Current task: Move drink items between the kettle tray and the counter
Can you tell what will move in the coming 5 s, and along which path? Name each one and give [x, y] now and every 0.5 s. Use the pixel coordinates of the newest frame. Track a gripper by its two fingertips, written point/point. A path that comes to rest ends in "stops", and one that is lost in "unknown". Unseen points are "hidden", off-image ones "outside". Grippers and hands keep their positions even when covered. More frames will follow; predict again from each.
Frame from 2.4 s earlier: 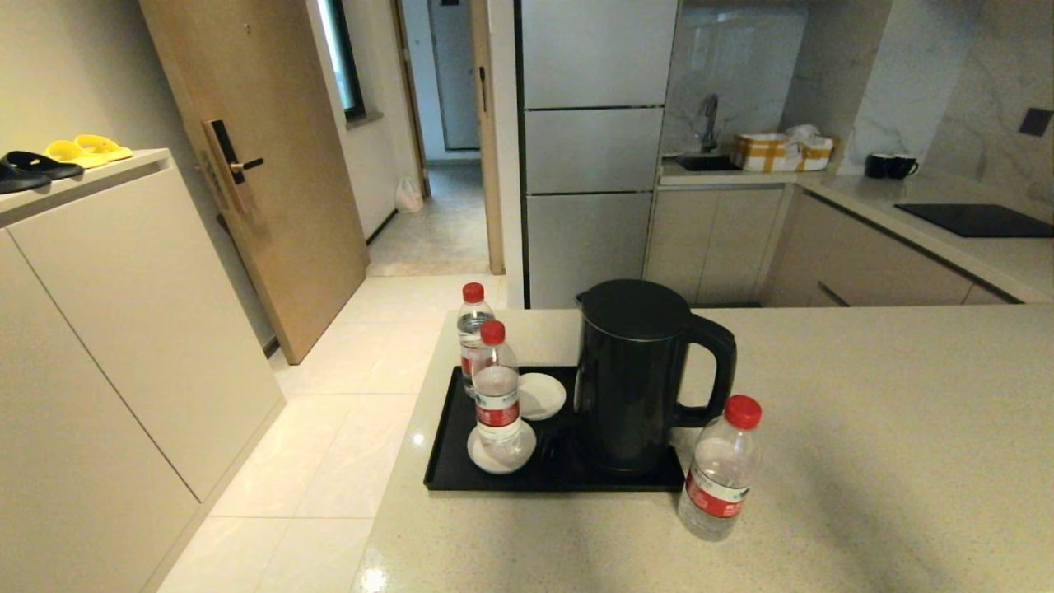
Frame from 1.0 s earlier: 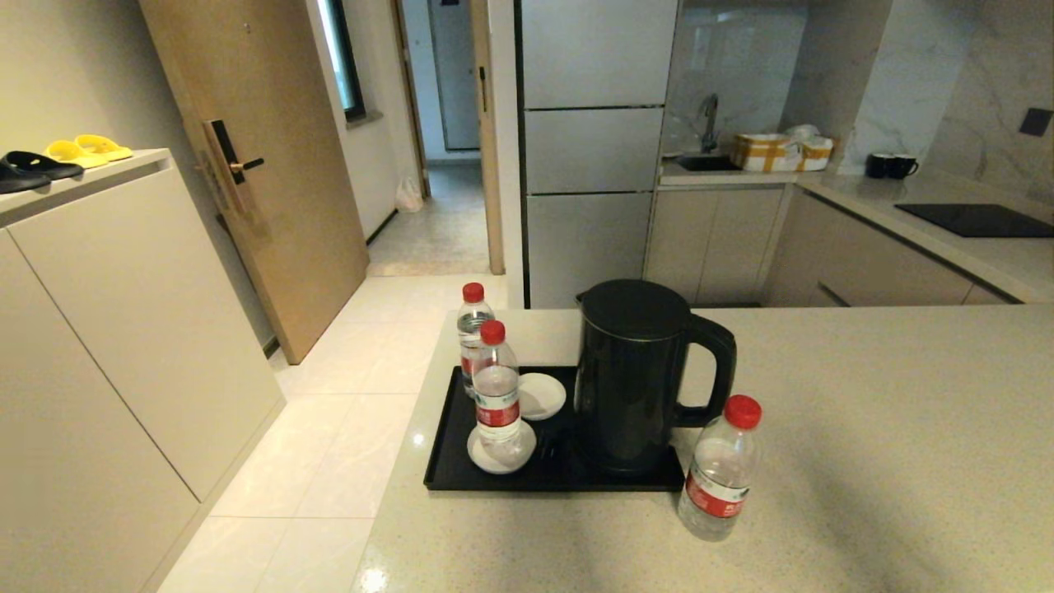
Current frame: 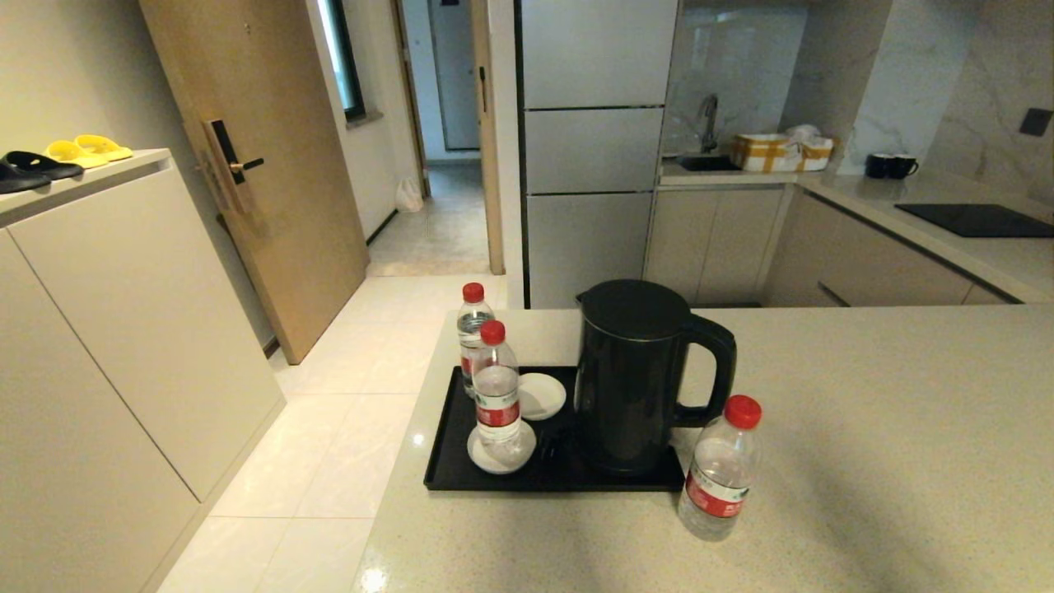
robot's left gripper: outside outside [145, 531]/[149, 533] [374, 447]/[375, 449] [449, 454]/[457, 465] [431, 430]/[465, 451] [456, 414]/[504, 447] [462, 413]/[514, 450] [470, 387]/[522, 424] [469, 379]/[520, 417] [472, 365]/[523, 401]

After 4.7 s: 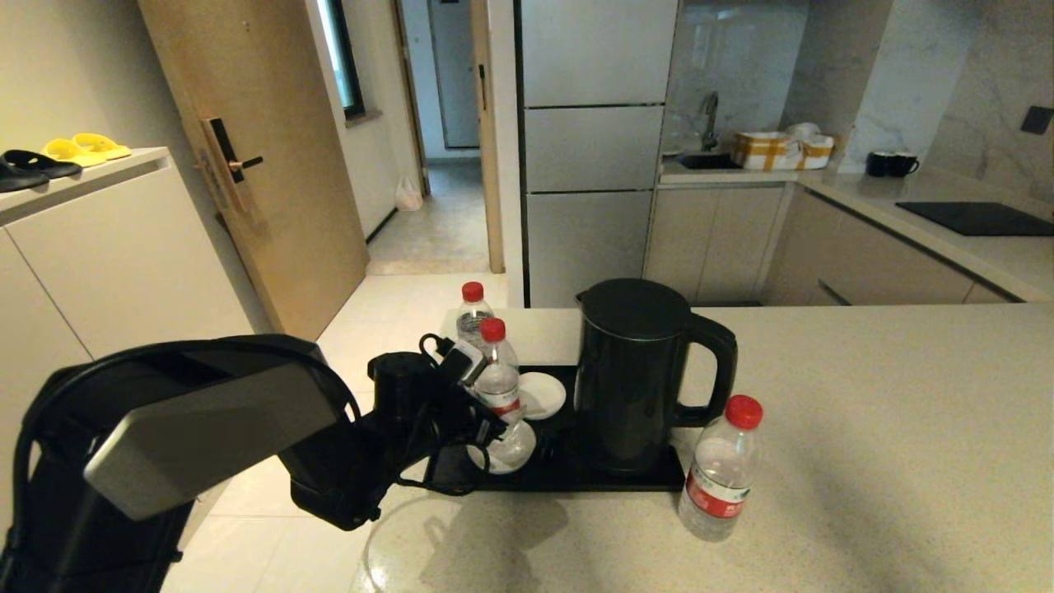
clear water bottle with red cap: [497, 389] [497, 389] [495, 382] [495, 374] [541, 407] [587, 440] [627, 469] [622, 480] [617, 491] [611, 500] [605, 505]
robot's left gripper: [469, 372]/[521, 408] [473, 367]/[524, 402] [483, 376]/[514, 397] [488, 368]/[514, 385] [532, 392]/[567, 414] [600, 471]/[647, 507] [612, 470]/[654, 501] [599, 465]/[638, 486] [597, 474]/[635, 495] [581, 501]/[619, 525] [569, 516]/[621, 552]

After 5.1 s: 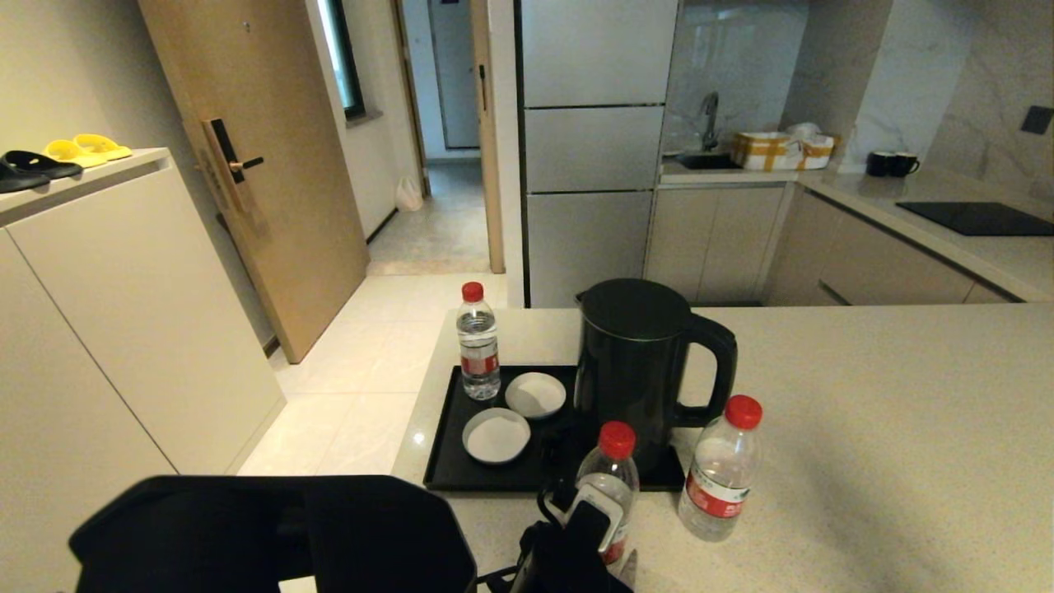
robot's left gripper: [568, 514]/[626, 555] [559, 510]/[629, 561] [519, 519]/[594, 574] [422, 467]/[501, 510] [207, 341]/[254, 342] outside outside outside outside outside outside

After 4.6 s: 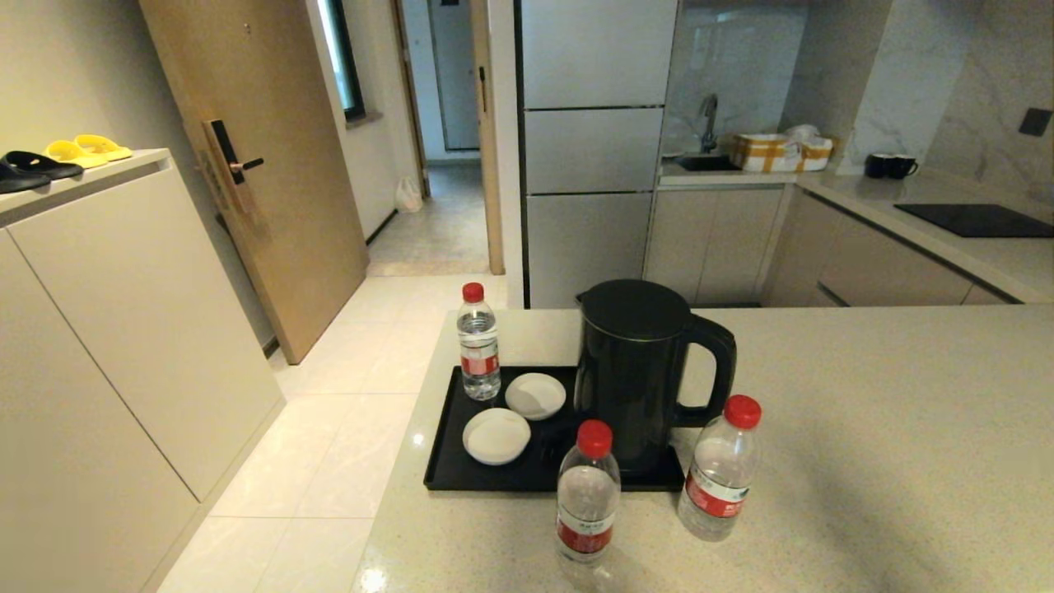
clear water bottle with red cap: [588, 501] [588, 501] [588, 501] [588, 501] [588, 501] [588, 501] [589, 502] [591, 504] [591, 504] [591, 501] [565, 469]
robot's left gripper: outside outside [156, 526]/[160, 526] [342, 477]/[344, 479] [446, 480]/[449, 481] [514, 517]/[529, 530] [530, 504]/[574, 547] [555, 495]/[614, 552] [558, 488]/[623, 547] [554, 480]/[618, 536] [554, 463]/[589, 489]

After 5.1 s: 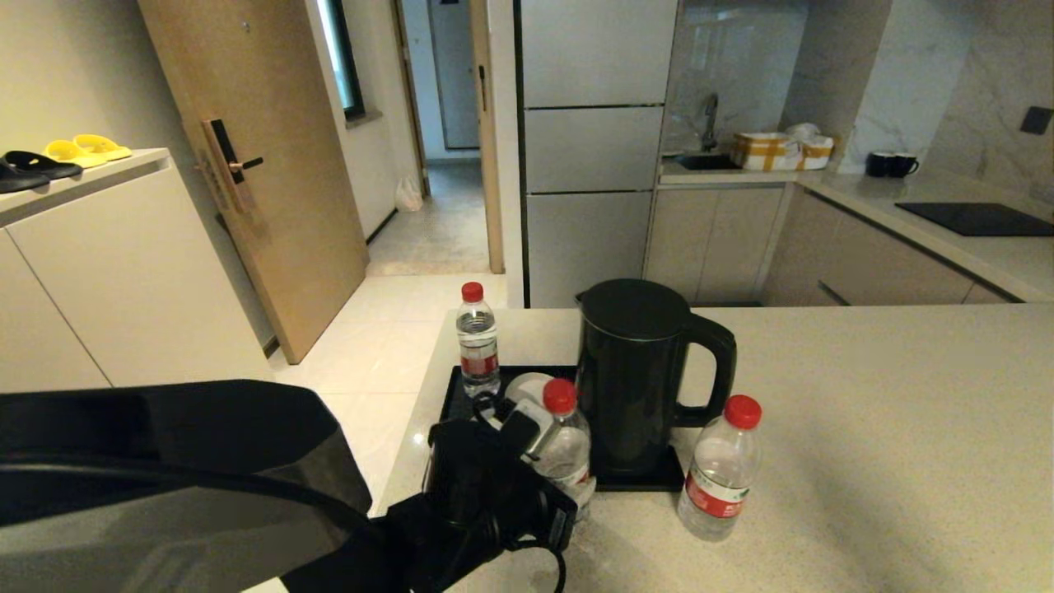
clear water bottle with red cap: [562, 464] [511, 386] [506, 342] [516, 332] [524, 335] [531, 338] stops
robot's left gripper: [549, 456]/[583, 480] [494, 390]/[526, 403] [499, 346]/[528, 359] [508, 339]/[534, 350] [517, 341]/[543, 351] [525, 345]/[551, 355] [524, 343]/[549, 354] [524, 344]/[549, 354] [525, 347]/[550, 358] [518, 346]/[556, 362] [512, 340]/[559, 360]

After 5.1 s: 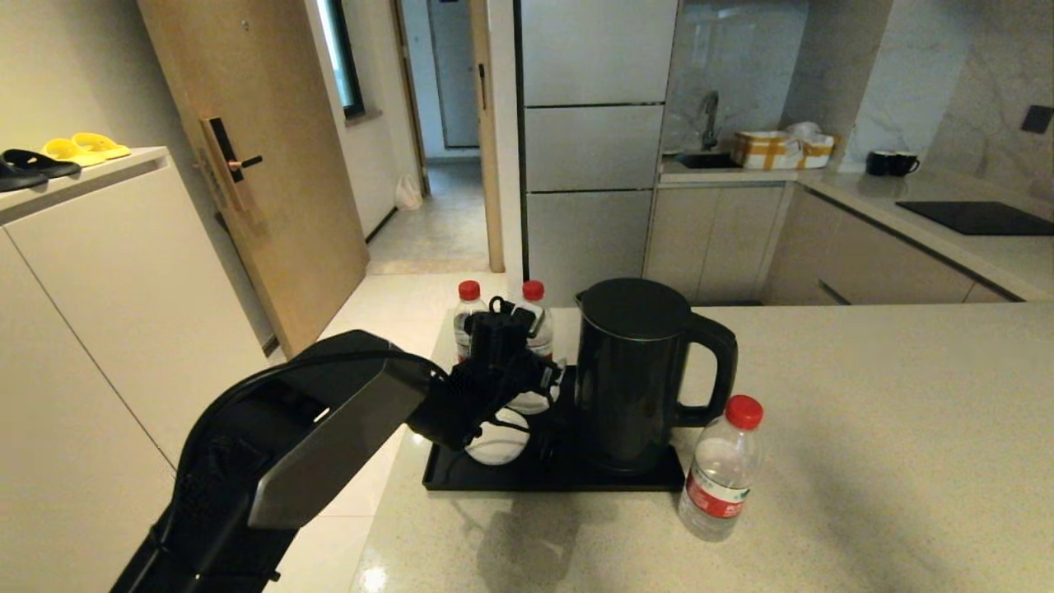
robot's left gripper: [510, 340]/[559, 360] [496, 347]/[551, 372] [479, 329]/[540, 352] [377, 283]/[382, 284] outside outside outside outside outside outside outside

